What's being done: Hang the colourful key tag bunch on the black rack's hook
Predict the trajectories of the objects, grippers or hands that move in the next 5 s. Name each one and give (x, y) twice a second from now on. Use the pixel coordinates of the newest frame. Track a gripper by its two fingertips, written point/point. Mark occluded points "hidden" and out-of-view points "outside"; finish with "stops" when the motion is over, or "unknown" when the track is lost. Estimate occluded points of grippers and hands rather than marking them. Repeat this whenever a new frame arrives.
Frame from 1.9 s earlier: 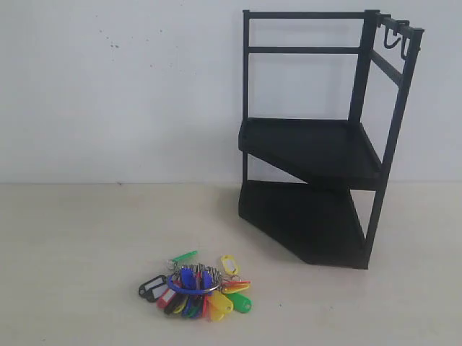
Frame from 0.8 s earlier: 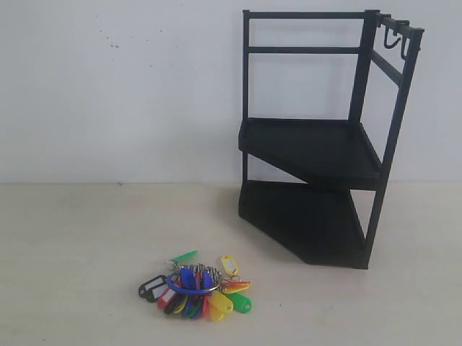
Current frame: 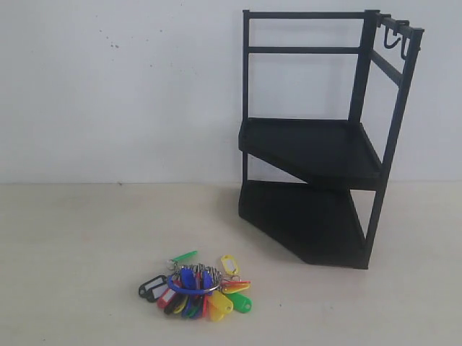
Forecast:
colourful key tag bunch: (196, 288) (196, 288) (196, 288) (196, 288) (196, 288) (196, 288) (196, 289) (193, 232) (196, 208) (232, 193) (254, 201)
robot's right gripper: outside outside (406, 203)/(406, 203) (223, 262)/(223, 262) (195, 304)/(202, 280) (187, 310)/(192, 289) (182, 262)/(183, 260) (183, 181)/(185, 179) (205, 148)/(206, 146) (235, 140)/(237, 138) (248, 149)/(250, 148)

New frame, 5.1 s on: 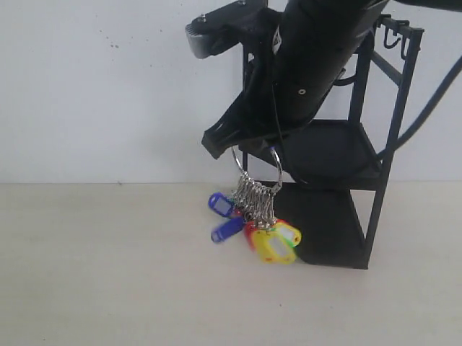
colourful key tag bunch: (256, 206) (383, 173) hidden hidden (458, 43) (448, 92) (432, 108) (411, 102) (418, 114) (415, 114) (405, 116)
robot's right gripper: (252, 148)/(254, 147) (394, 114)/(397, 112) outside outside outside outside outside (433, 50)/(435, 49) (429, 62)/(431, 61) (428, 62)/(430, 61) (424, 67)/(432, 63)

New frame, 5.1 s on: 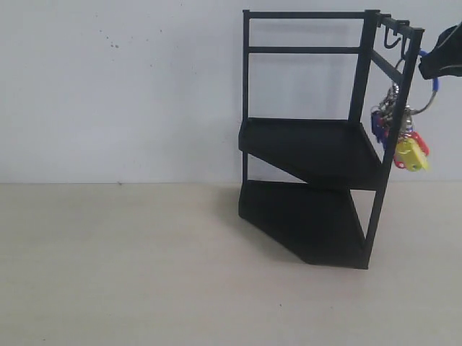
colourful key tag bunch: (404, 117) (406, 121) (398, 119) (396, 121) stops
robot's right gripper: (418, 71)/(438, 62) (422, 65)/(448, 52) outside outside outside outside outside stops

